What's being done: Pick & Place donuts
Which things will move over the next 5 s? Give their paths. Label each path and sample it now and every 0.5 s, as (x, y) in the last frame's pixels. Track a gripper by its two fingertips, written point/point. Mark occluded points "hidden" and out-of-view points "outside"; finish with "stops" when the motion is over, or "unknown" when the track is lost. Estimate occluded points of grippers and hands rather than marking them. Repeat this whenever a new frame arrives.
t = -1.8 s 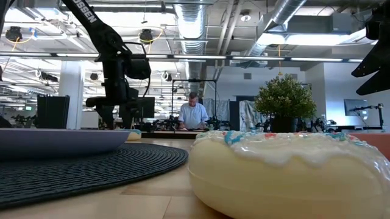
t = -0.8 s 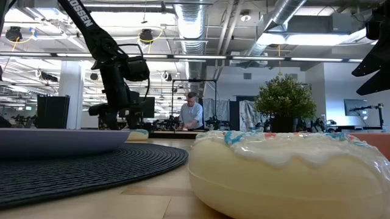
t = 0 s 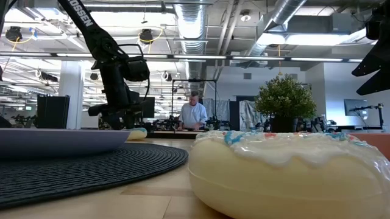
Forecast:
blue frosted donut: (132, 134) (135, 135) (175, 104) (224, 65) (277, 54) (336, 83) (373, 104) (373, 116) (373, 131) (373, 134) (373, 134)
robot's left gripper: (121, 135)/(130, 135) (125, 136)/(132, 135) (139, 135)/(145, 133) (198, 95)/(203, 89) (288, 56)/(296, 49) (366, 86)/(380, 80) (362, 104)/(376, 101) (372, 129)/(389, 128) (355, 133)/(370, 131) (347, 134)/(370, 133) (338, 113)/(363, 109)
robot's right gripper: (355, 77)/(358, 93) (355, 77)/(358, 93) (355, 77)/(359, 93) (355, 77)/(358, 93) (336, 82)/(344, 94) (322, 89)/(335, 96) (317, 90)/(332, 96) stops

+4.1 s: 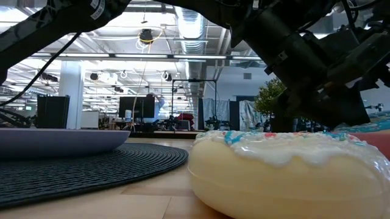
robot's left gripper: (355, 133)/(370, 132) (346, 134)/(370, 133) (336, 112)/(360, 108) (315, 66)/(325, 60) (253, 65)/(253, 65) (224, 86)/(224, 86) (156, 52)/(156, 52) (134, 58)/(134, 58) stops
robot's right gripper: (315, 89)/(330, 95) (315, 89)/(330, 96) (315, 89)/(330, 96) (317, 91)/(332, 97) (319, 95)/(334, 101) (315, 92)/(330, 100) (311, 89)/(325, 98) (301, 94)/(315, 102) (297, 101)/(313, 108) (301, 102)/(315, 108) (298, 105)/(321, 112)

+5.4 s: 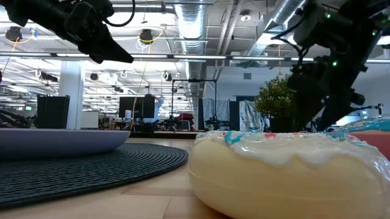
small donut with white and purple icing: hidden hidden hidden hidden hidden (246, 71) (197, 84) (136, 101) (102, 114) (107, 120) (112, 127)
robot's right gripper: (296, 131)/(317, 131) (290, 152)/(314, 148) (294, 152)/(314, 150) (296, 151)/(313, 150) (298, 151)/(311, 150) (256, 97)/(265, 106) (165, 54)/(173, 65) (92, 107)/(106, 113) (99, 118)/(116, 123) (132, 86)/(145, 96) (226, 105)/(236, 110)

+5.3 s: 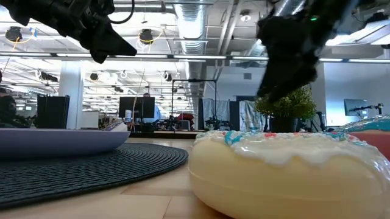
robot's right gripper: (259, 97)/(269, 103) (253, 94)/(265, 102) (221, 98)/(235, 104) (221, 132)/(234, 133) (220, 148)/(230, 148) (243, 88)/(247, 93) outside outside outside outside outside

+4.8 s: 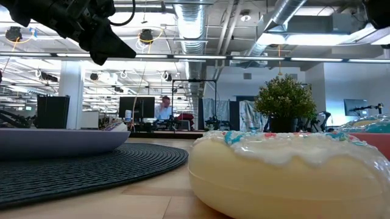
blue frosted donut: (372, 134) (372, 134) (368, 134) (364, 133) (365, 129) (367, 133) stops
robot's right gripper: outside outside outside outside (383, 103)/(388, 105) outside outside outside outside outside outside

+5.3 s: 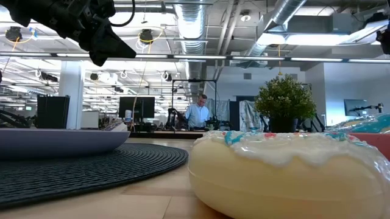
blue frosted donut: (364, 133) (364, 133) (364, 133) (363, 133) (363, 133) (363, 134) (361, 136) (358, 137) stops

